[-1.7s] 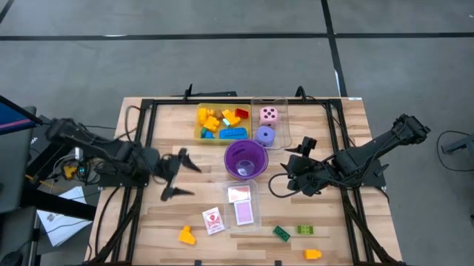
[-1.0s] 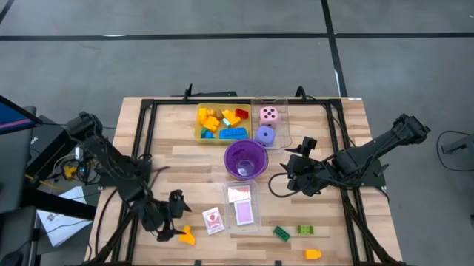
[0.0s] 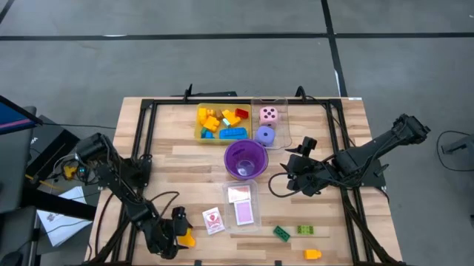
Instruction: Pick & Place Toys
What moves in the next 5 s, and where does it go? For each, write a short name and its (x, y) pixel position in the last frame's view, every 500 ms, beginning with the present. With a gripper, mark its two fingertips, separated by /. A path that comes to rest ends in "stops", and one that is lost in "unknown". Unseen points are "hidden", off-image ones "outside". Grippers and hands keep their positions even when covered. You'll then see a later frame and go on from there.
large yellow toy block: (186, 238) (186, 237) (186, 236) (187, 236) (197, 183) (197, 157) (196, 153) (194, 125) (199, 117) (205, 114) (212, 112)
robot's left gripper: (192, 229)/(188, 248) (190, 227)/(187, 246) (190, 228)/(187, 242) (192, 227)/(188, 241) (199, 175)/(201, 190) (196, 146)/(201, 160) (194, 142)/(201, 155) (188, 114)/(200, 122) (201, 113)/(211, 121) (210, 105)/(220, 112) (207, 105)/(217, 112)

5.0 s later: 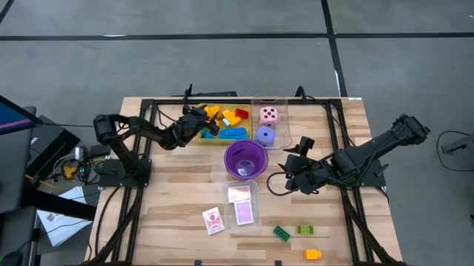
large yellow toy block: (212, 112) (215, 118) (220, 122) stops
robot's left gripper: (207, 105)/(217, 112) (206, 105)/(218, 113) (216, 107)/(225, 119) (203, 179)/(197, 198) (203, 155)/(208, 173) (203, 155)/(208, 173) (200, 151)/(206, 168) (189, 136)/(199, 154) (185, 130)/(194, 150) (199, 133)/(207, 152) (205, 132)/(214, 151)
robot's right gripper: (278, 163)/(283, 150) (278, 163)/(283, 150) (281, 162)/(285, 149) (281, 159)/(286, 147) (281, 160)/(286, 147) (282, 162)/(286, 149) (283, 174)/(288, 162) (296, 227)/(299, 214) (299, 265)/(300, 253) (306, 264)/(308, 251) (308, 261)/(309, 250)

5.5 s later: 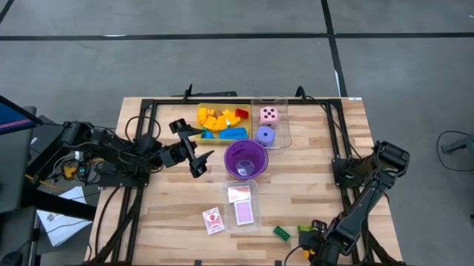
small yellow toy block: (313, 254) (313, 254) (314, 255) (315, 256) hidden hidden hidden hidden (287, 169) (276, 169) (254, 183)
robot's left gripper: (205, 132)/(214, 151) (205, 132)/(214, 151) (205, 132)/(214, 151) (205, 132)/(214, 151) (206, 137)/(214, 156) (207, 138)/(214, 157) (207, 138)/(214, 157) (218, 145)/(223, 164) (225, 166)/(226, 183) (221, 176)/(224, 193) (218, 186)/(220, 203)
robot's right gripper: (310, 259)/(310, 248) (308, 261)/(308, 250) (311, 260)/(311, 245) (313, 264)/(312, 249) outside/(315, 250) (316, 259)/(315, 249) (320, 243)/(321, 236) (299, 205)/(302, 198) (282, 170)/(287, 164) (273, 167)/(279, 161) (252, 184)/(258, 177)

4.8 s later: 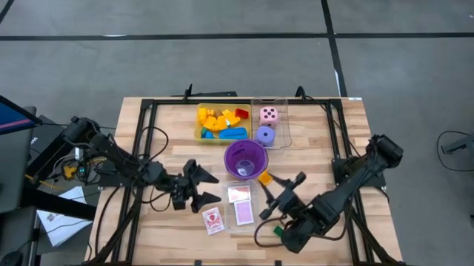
small yellow toy block: (265, 178) (238, 191) (225, 193) (214, 192) (208, 189) (208, 191) (208, 190) (208, 192) (210, 190) (214, 199) (201, 208)
robot's left gripper: (219, 183)/(221, 200) (212, 192)/(216, 206) (201, 202)/(208, 212) (205, 197)/(212, 209) (209, 192)/(215, 205) (212, 195)/(216, 206) (213, 195)/(216, 203) (213, 195)/(216, 204) (215, 192)/(217, 200) (215, 192)/(216, 200) (215, 180)/(216, 184)
robot's right gripper: (260, 179)/(266, 172) (232, 195)/(236, 186) (219, 198)/(220, 189) (208, 198)/(209, 189) (205, 196)/(204, 188) (205, 197)/(205, 189) (205, 196)/(205, 189) (207, 205)/(205, 189) (233, 200)/(232, 184) (275, 206)/(273, 188) (289, 213)/(287, 194)

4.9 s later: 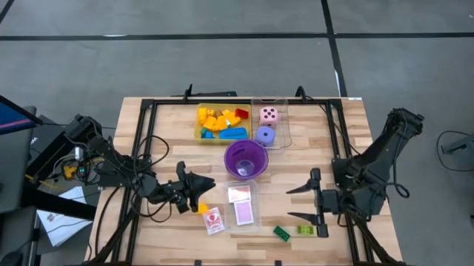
small yellow toy block: (201, 208) hidden hidden hidden (191, 194) (191, 193) (191, 190) (195, 177) (198, 154) (202, 130) (207, 110)
robot's left gripper: (215, 180)/(216, 184) (215, 180)/(216, 184) (199, 157)/(204, 163) (206, 179)/(208, 196) (196, 183)/(198, 199) (194, 183)/(194, 198) (192, 185)/(192, 197) (199, 174)/(200, 179) (200, 151)/(204, 156) (204, 130)/(208, 135) (205, 105)/(209, 108)

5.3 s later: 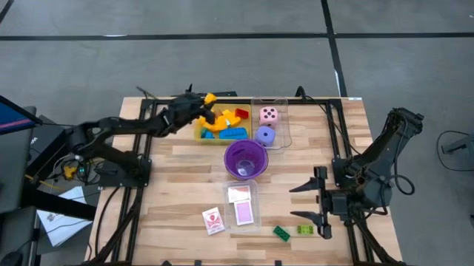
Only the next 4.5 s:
small yellow toy block: (210, 98) (213, 107) (213, 109) stops
robot's left gripper: (210, 98)/(214, 101) (213, 109)/(218, 111) (213, 108)/(218, 111) (212, 107)/(219, 111) (210, 99)/(216, 105) (207, 157)/(198, 174) (196, 225)/(186, 251) (200, 205)/(201, 232) (198, 204)/(200, 231) (198, 212)/(196, 240)
robot's right gripper: (291, 213)/(290, 193) (294, 217)/(292, 197) (294, 217)/(292, 197) (294, 217)/(292, 197) (294, 217)/(292, 197) (292, 212)/(292, 192) (290, 207)/(290, 188) (289, 212)/(289, 198) (305, 247)/(303, 233) (305, 244)/(304, 230)

